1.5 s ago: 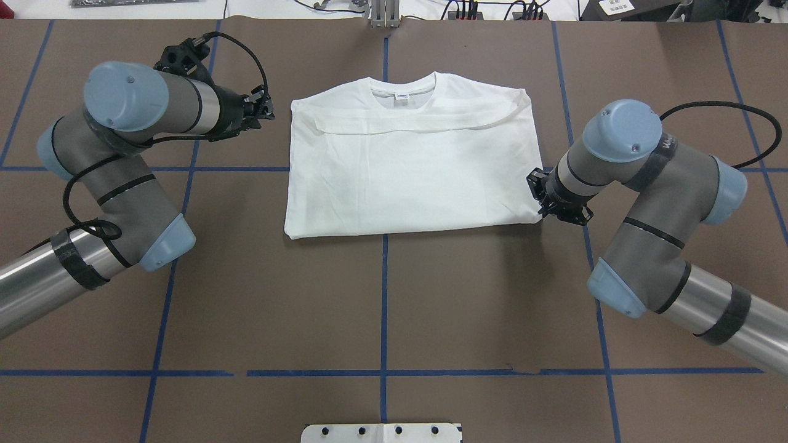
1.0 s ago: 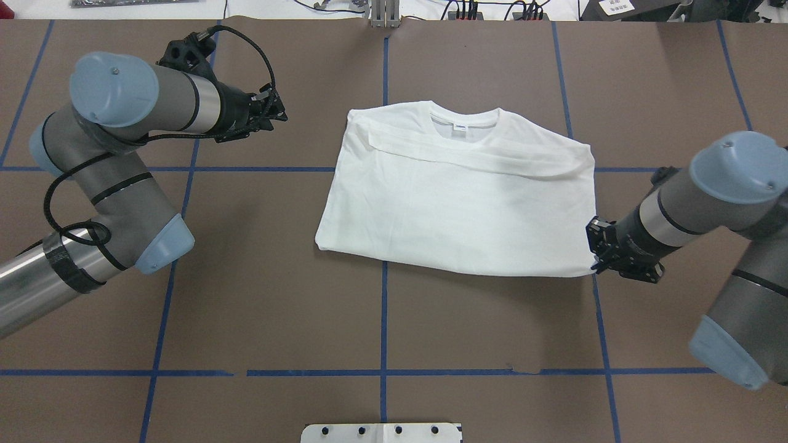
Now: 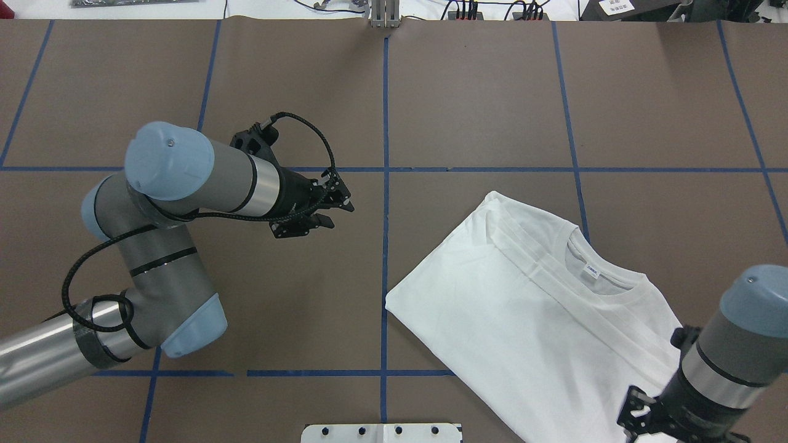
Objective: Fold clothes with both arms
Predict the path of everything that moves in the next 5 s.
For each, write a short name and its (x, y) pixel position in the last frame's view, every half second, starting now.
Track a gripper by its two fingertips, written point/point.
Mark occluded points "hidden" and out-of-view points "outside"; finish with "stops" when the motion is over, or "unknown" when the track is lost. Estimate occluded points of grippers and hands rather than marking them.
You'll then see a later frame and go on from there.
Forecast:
white T-shirt: (548, 329) (549, 329) (550, 329) (552, 330) (552, 330) (552, 330) (548, 328) (533, 318) (461, 269) (429, 224) (422, 215)
robot's left gripper: (332, 220)/(349, 205) (349, 299)/(377, 274) (367, 334)/(394, 308) (377, 321)/(403, 297) (381, 318)/(402, 299) (384, 316)/(396, 305) (390, 309)/(391, 307) (373, 262)/(374, 262) (335, 165)/(335, 165) (339, 93)/(339, 93) (334, 93)/(349, 85)
robot's right gripper: outside (541, 261)/(584, 293) (536, 205)/(576, 236) (537, 203)/(578, 232) (538, 202)/(579, 231) (540, 201)/(581, 231) (542, 200)/(583, 229) (543, 199)/(583, 229) (541, 198)/(581, 228) (539, 198)/(579, 228) (520, 201)/(561, 230)

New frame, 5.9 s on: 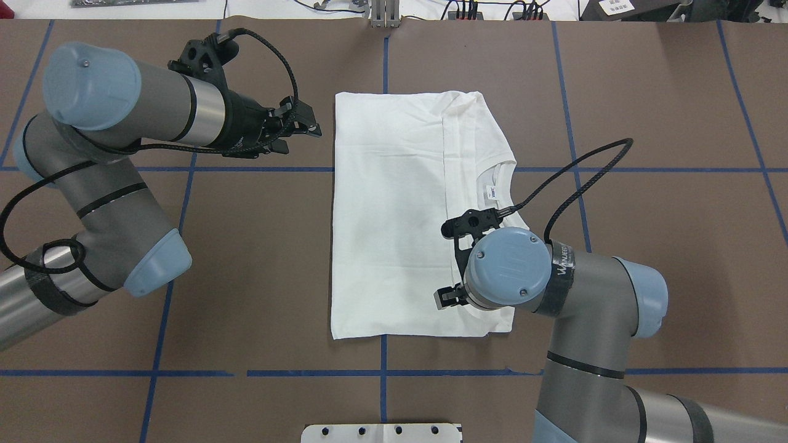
robot's right gripper: (455, 298)/(503, 286) (464, 312)/(507, 286) (461, 314)/(501, 287) (467, 319)/(507, 292) (502, 312)/(539, 283) (536, 317)/(576, 289) (489, 306)/(535, 286) (463, 283)/(507, 265) (486, 251)/(528, 233) (513, 249)/(560, 237) (485, 253)/(532, 267)

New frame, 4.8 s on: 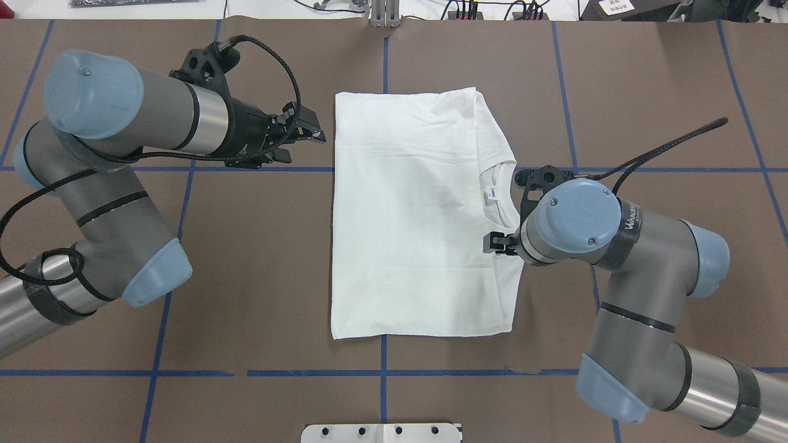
robot's left gripper: (291, 156)/(322, 138) (286, 159)/(317, 141) (276, 164)/(316, 141) (276, 159)/(317, 136) (275, 156)/(316, 132) (270, 157)/(310, 133) (266, 159)/(306, 135) stops
robot's right gripper: (499, 251)/(548, 254) (470, 257)/(509, 287) (473, 271)/(508, 305) (480, 291)/(513, 327) (486, 299)/(515, 333) (490, 304)/(514, 332) (490, 309)/(510, 333) (498, 321)/(499, 322) (497, 324)/(498, 325) (487, 310)/(511, 341) (490, 307)/(518, 342)

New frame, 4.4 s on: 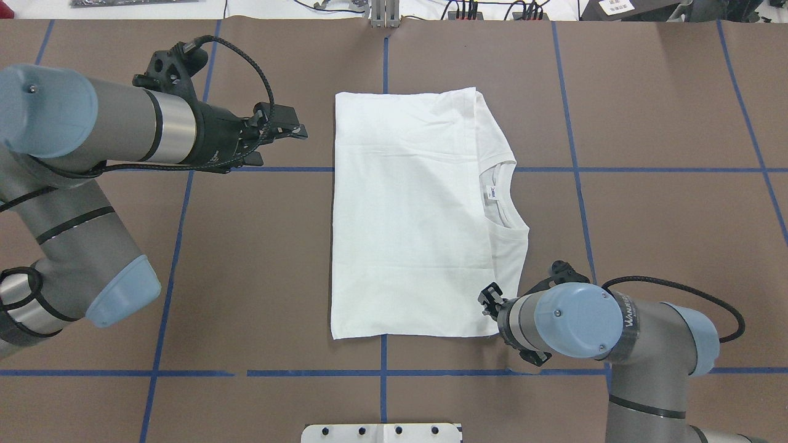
white T-shirt: (422, 215) (422, 215) (422, 215) (424, 218) (426, 224) (431, 239) (437, 252) stops
robot's left gripper: (263, 158)/(303, 134) (263, 156)/(304, 132) (263, 155)/(304, 131) (262, 156)/(302, 131) (261, 167)/(301, 141) (265, 256)/(306, 233) (293, 345)/(336, 321) (313, 373)/(355, 350) (317, 375)/(356, 354) (324, 372)/(356, 355) (331, 372)/(355, 360)
robot's right gripper: (489, 313)/(508, 338) (489, 306)/(518, 344) (495, 311)/(514, 335) (502, 320)/(505, 324) (501, 322)/(502, 324) (504, 347)/(506, 349) (507, 366)/(509, 368) (509, 366)/(511, 368) (510, 362)/(512, 364) stops

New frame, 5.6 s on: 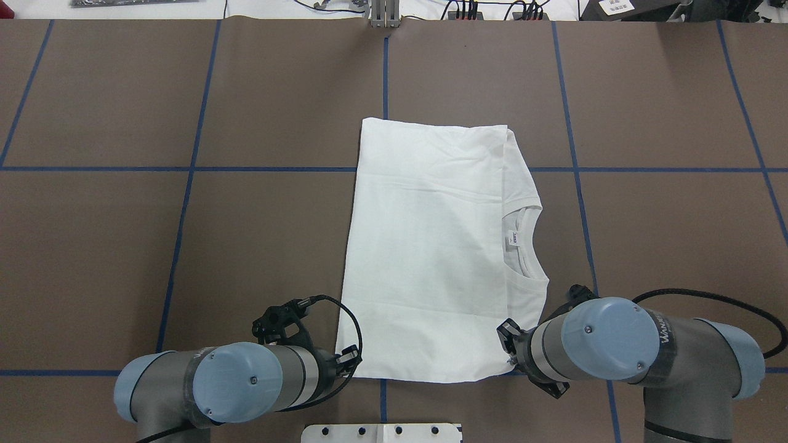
white T-shirt: (440, 253) (440, 259) (441, 262) (441, 226) (439, 209) (440, 194) (441, 186) stops
robot's left gripper: (347, 369)/(347, 368) (370, 370)/(371, 369) (364, 327)/(365, 327) (351, 223)/(352, 222) (357, 173)/(358, 172) (354, 153)/(355, 153) (315, 118)/(336, 106) (265, 133)/(293, 125) (129, 140)/(159, 144) outside outside
robot's right gripper: (513, 361)/(515, 363) (515, 358)/(517, 360) (527, 316)/(528, 318) (508, 222)/(509, 224) (494, 170)/(496, 171) (492, 144)/(493, 145) (513, 105)/(536, 120) (552, 99)/(593, 119) (686, 128)/(734, 137) outside outside

